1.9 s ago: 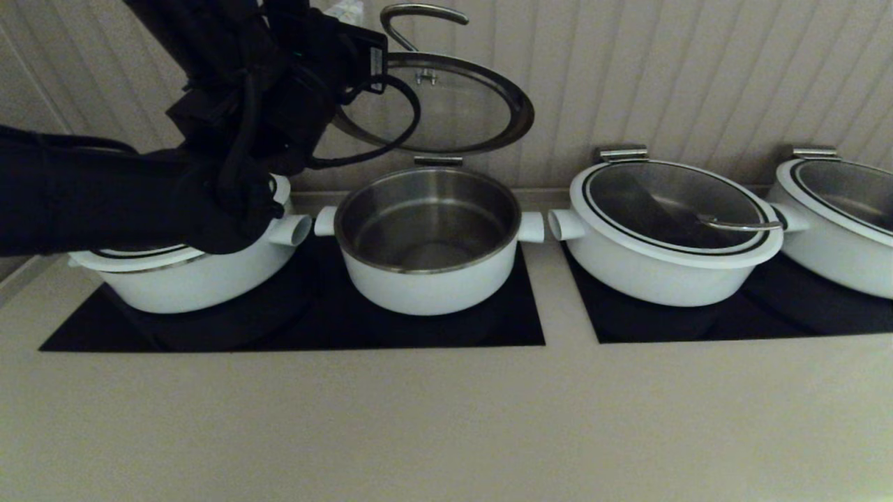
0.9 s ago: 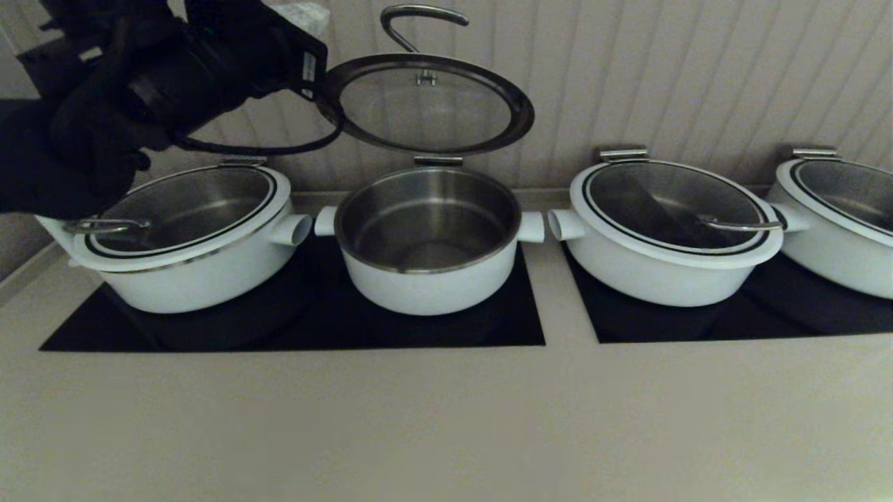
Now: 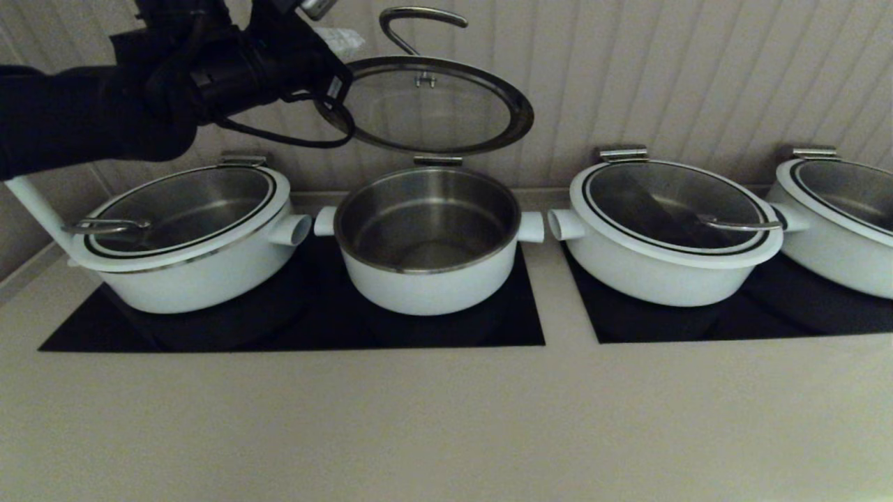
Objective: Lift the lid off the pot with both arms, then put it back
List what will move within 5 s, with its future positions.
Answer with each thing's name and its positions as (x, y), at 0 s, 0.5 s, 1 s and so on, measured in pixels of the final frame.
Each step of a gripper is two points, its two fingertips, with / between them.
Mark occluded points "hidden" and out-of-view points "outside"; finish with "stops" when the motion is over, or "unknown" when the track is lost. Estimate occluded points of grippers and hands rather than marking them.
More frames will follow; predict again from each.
glass pot lid with white rim and metal handle: (426, 103) (426, 108) (427, 120) (427, 127) (427, 136) (429, 148) (430, 161) (430, 172) (430, 180) (430, 193) (429, 206)
robot's left gripper: (359, 33)/(361, 35) (363, 51)/(364, 53) (366, 69)/(368, 71) (361, 89)/(363, 91) (356, 109)/(358, 111) (356, 126)/(357, 128) (354, 143)/(355, 145) (353, 173)/(355, 175) (353, 184)/(355, 186) (359, 200)/(361, 202) (362, 222)/(363, 224)

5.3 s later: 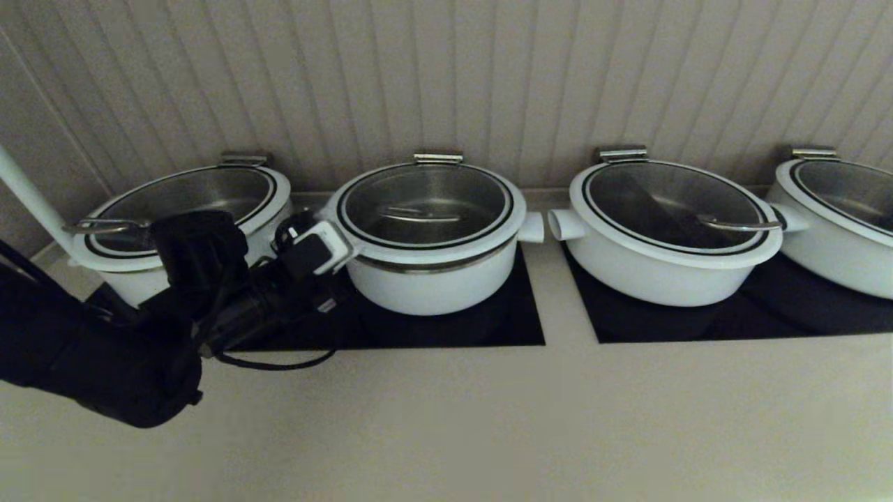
robot's left gripper: (361, 241)/(362, 242) (365, 251)/(366, 252) (368, 256)/(369, 257) (367, 256)/(368, 258) (352, 234)/(354, 236) (301, 208)/(304, 210) (174, 200)/(178, 201) (99, 303)/(103, 304) (50, 489)/(54, 489) outside outside

